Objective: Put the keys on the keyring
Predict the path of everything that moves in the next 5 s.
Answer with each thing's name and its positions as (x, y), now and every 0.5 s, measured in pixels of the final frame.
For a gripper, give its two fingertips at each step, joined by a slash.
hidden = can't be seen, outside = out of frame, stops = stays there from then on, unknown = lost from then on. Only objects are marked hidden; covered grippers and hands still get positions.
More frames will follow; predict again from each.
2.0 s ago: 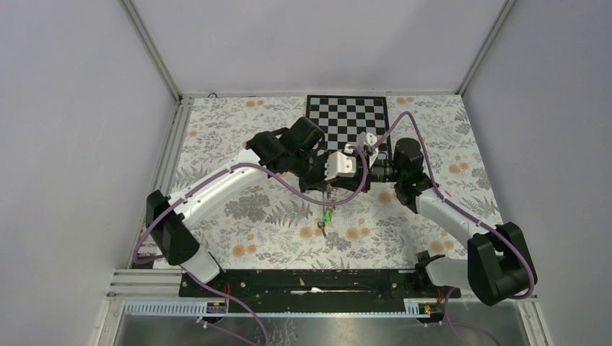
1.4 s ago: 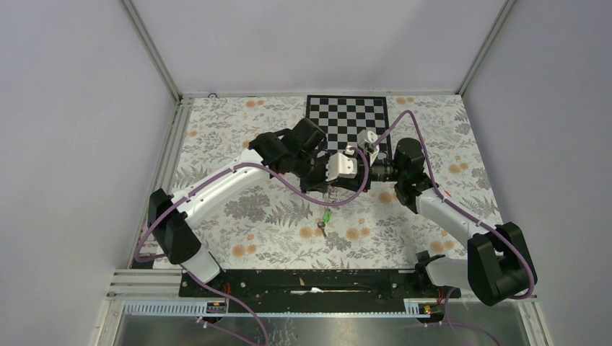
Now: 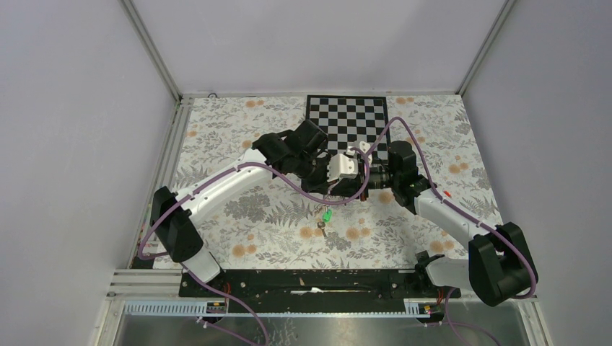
robot's left gripper: (327, 193)/(327, 193) (327, 188)/(327, 196) (325, 185)/(325, 193) (321, 179)/(320, 193) (328, 179)/(326, 192) (331, 182)/(330, 192) (332, 186)/(330, 196) (333, 187)/(332, 193) (333, 189)/(333, 190) (332, 189)/(332, 189) (326, 186)/(326, 187)

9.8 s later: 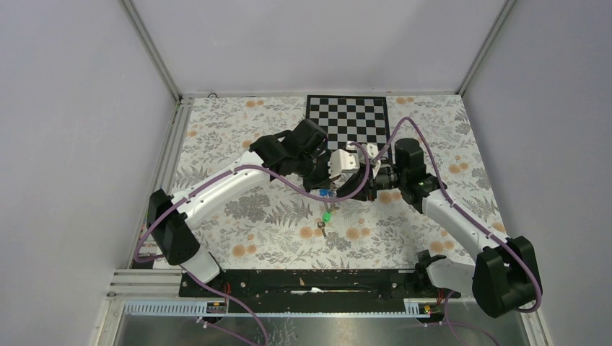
robot's right gripper: (336, 195)/(336, 192) (340, 184)/(340, 182) (339, 188)/(339, 186) (338, 192)/(338, 190) (336, 193)/(336, 190) (333, 195)/(333, 193) (332, 195)/(332, 195) (331, 184)/(331, 184) stops

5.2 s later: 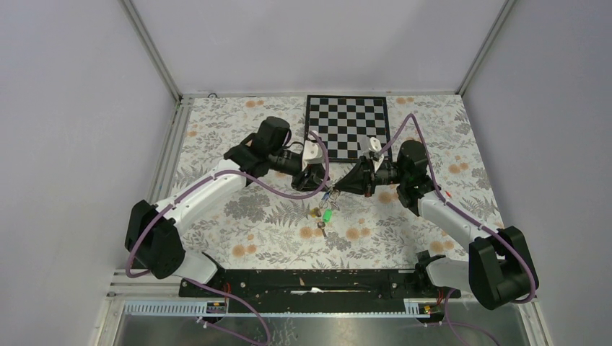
robot's left gripper: (330, 179)/(329, 189) (332, 183)/(331, 192) (333, 186)/(332, 191) (333, 185)/(333, 188) (332, 187)/(332, 187) (331, 188)/(331, 188) (332, 191)/(332, 191) (332, 191)/(332, 192) (326, 179)/(326, 186) stops

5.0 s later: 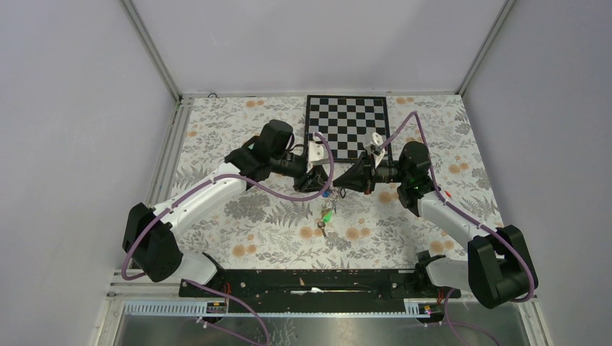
robot's left gripper: (330, 180)/(330, 189) (330, 180)/(330, 189) (328, 178)/(329, 187) (329, 179)/(329, 189) (331, 182)/(331, 189) (331, 184)/(331, 188) (332, 185)/(332, 188) (332, 187)/(332, 188) (334, 189)/(334, 190) stops

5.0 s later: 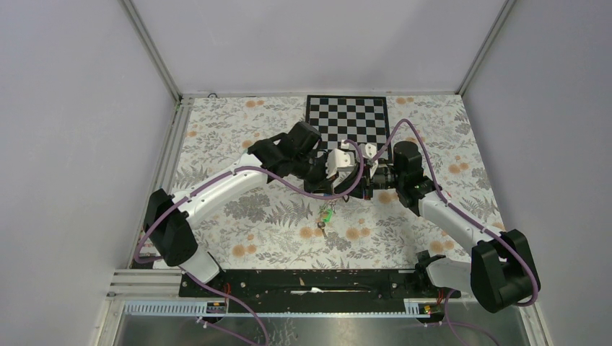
robot's left gripper: (333, 192)/(333, 193) (332, 191)/(332, 191) (327, 180)/(328, 188) (331, 184)/(331, 184) (331, 186)/(331, 186) (327, 174)/(329, 186) (332, 180)/(331, 193) (337, 181)/(337, 191) (341, 185)/(341, 190) stops
robot's right gripper: (334, 191)/(334, 190) (333, 189)/(333, 189) (334, 177)/(334, 177) (334, 176)/(334, 176) (333, 176)/(333, 176) (338, 177)/(338, 177) (340, 188)/(340, 188) stops

